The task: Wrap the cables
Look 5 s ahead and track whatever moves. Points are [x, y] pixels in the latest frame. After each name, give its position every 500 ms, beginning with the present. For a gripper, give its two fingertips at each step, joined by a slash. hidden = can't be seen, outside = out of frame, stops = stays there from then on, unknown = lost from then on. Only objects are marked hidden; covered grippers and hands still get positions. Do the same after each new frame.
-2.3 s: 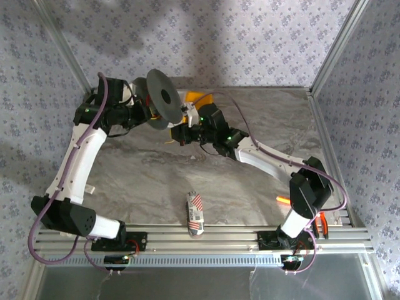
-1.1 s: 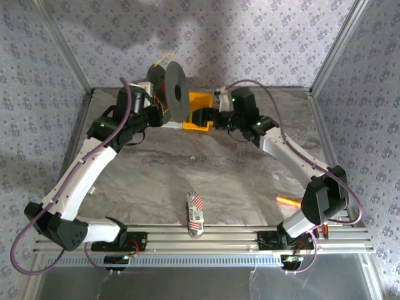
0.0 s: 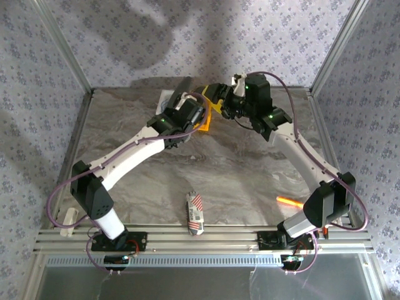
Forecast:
dark grey spool: [189, 103] [191, 104] [191, 104] [191, 104] [190, 101] [185, 95] [177, 89] [163, 91] [164, 87] [172, 92] [181, 107]
yellow cable: [193, 100] [194, 101] [195, 101] [197, 100] [196, 98] [189, 97] [179, 100] [168, 104] [172, 103] [177, 104] [183, 112]
robot's left gripper: [171, 114]/[172, 114] [173, 115]/[174, 116] [175, 114]/[176, 114] [176, 113]/[176, 114] [177, 114]/[178, 115] [167, 105]/[168, 105] [163, 96]/[164, 96] [155, 104]/[156, 103] [154, 103]/[154, 102] [163, 108]/[163, 107] [168, 122]/[168, 122]
robot's right gripper: [203, 93]/[211, 103] [206, 92]/[211, 100] [209, 94]/[212, 99] [215, 99]/[216, 99] [216, 95]/[216, 96] [200, 109]/[201, 110] [179, 138]/[179, 138] [176, 144]/[176, 144] [181, 133]/[181, 133] [198, 123]/[198, 123] [207, 123]/[207, 123]

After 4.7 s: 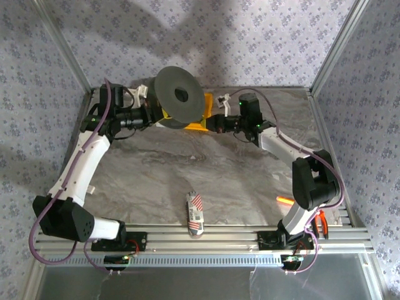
dark grey spool: [176, 97] [185, 113] [196, 122] [206, 121] [216, 124] [211, 138] [201, 140] [188, 135] [184, 133] [195, 139] [203, 149]
yellow cable: [179, 106] [187, 116] [197, 122] [206, 121] [216, 124] [211, 138] [201, 141] [188, 137] [185, 134] [196, 140] [205, 150]
robot's left gripper: [165, 114]/[166, 114] [171, 129]/[171, 128] [179, 137]/[179, 137] [188, 135]/[188, 136] [197, 136]/[197, 136] [198, 133]/[198, 134] [181, 151]/[182, 151] [165, 144]/[166, 144] [171, 138]/[172, 139] [180, 142]/[180, 143] [185, 148]/[185, 149]
robot's right gripper: [202, 124]/[202, 124] [209, 123]/[209, 123] [213, 121]/[213, 121] [222, 117]/[222, 116] [227, 119]/[227, 119] [235, 115]/[235, 113] [256, 104]/[253, 97] [264, 105]/[283, 100] [255, 125]/[276, 124] [244, 128]/[259, 134] [229, 124]/[240, 133]

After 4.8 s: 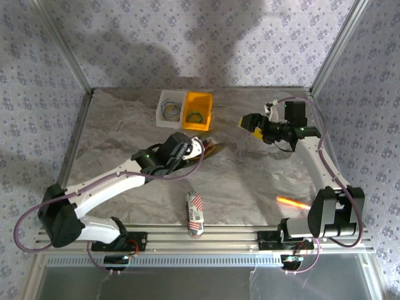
dark grey spool: [199, 148] [208, 150] [209, 149] [209, 145] [209, 142] [209, 149] [202, 155] [202, 160] stops
yellow cable: [201, 149] [210, 152] [211, 151] [210, 147] [210, 143] [209, 150] [202, 156] [202, 161] stops
robot's left gripper: [182, 147]/[182, 148] [190, 147]/[190, 148] [191, 147]/[192, 148] [192, 143]/[192, 144] [188, 143]/[193, 157] [159, 134]/[178, 148] [152, 146]/[172, 154] [145, 145]/[166, 151] [109, 146]/[133, 142] [100, 159]/[122, 152] [109, 150]/[130, 146]
robot's right gripper: [239, 124]/[251, 133] [221, 127]/[231, 136] [219, 126]/[226, 134] [218, 128]/[221, 133] [218, 127]/[218, 128] [219, 137]/[220, 137] [211, 143]/[212, 144] [212, 147]/[224, 152] [248, 137]/[271, 133] [261, 149]/[283, 148] [267, 145]/[288, 145]

